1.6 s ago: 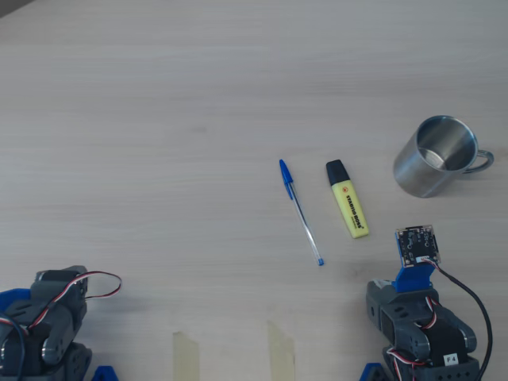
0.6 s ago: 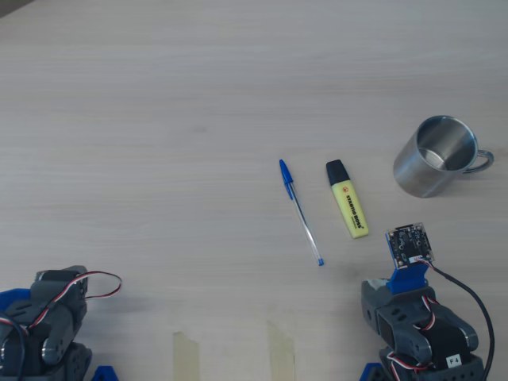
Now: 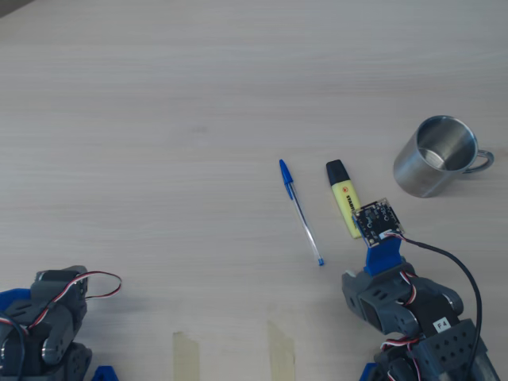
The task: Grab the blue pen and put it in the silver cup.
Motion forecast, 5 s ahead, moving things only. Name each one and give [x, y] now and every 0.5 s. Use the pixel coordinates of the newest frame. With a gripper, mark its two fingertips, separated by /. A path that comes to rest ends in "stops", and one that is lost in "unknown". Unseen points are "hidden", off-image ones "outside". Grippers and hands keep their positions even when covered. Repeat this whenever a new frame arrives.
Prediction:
blue ballpoint pen: [301, 212] [301, 212] [301, 212] [301, 212] [301, 212] [301, 212] [301, 212] [300, 213] [297, 214] [285, 206] [265, 180]
gripper: [344, 264]/[367, 263] [312, 218]/[338, 217] [290, 204]/[315, 202] [289, 207]/[314, 205] [288, 208]/[312, 207] [288, 209]/[312, 208] [289, 207]/[313, 207] [291, 205]/[296, 205] [292, 208]/[294, 208] [278, 198]/[280, 198] [263, 176]/[264, 176]

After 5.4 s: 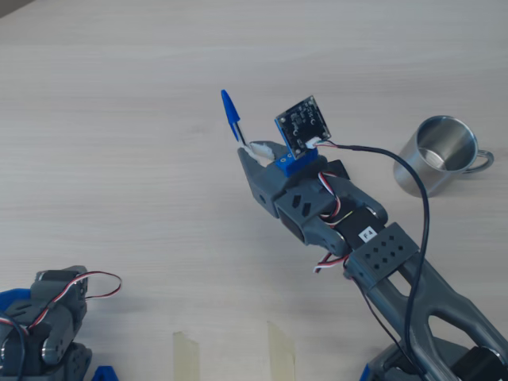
blue ballpoint pen: [248, 154] [271, 90] [369, 56] [429, 54] [468, 57] [476, 68] [485, 78] [480, 89] [471, 106] [465, 120] [460, 128]
gripper: [243, 143]/[245, 142] [273, 81]/[275, 81] [371, 51]/[373, 51] [450, 52]/[452, 52] [485, 52]/[487, 53] [495, 54]/[497, 55] [505, 69]/[506, 70] [484, 84]/[485, 84] [476, 99]/[478, 100] [469, 113]/[470, 114] [464, 123]/[465, 124]

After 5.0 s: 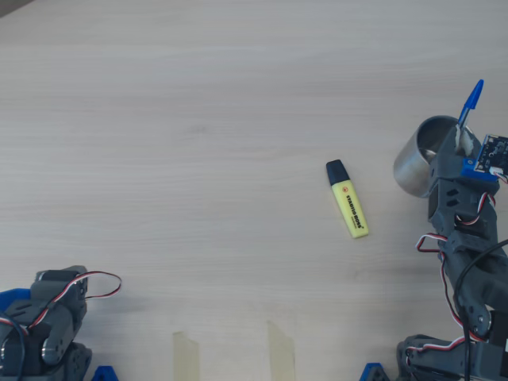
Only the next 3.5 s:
blue ballpoint pen: [460, 128] [443, 129] stops
gripper: [464, 123]/[465, 124] [457, 120]/[478, 132] [449, 110]/[481, 125] [401, 114]/[436, 123] [393, 172]/[423, 179] [385, 220]/[410, 227] [384, 273]/[386, 274] [375, 275]/[376, 275]

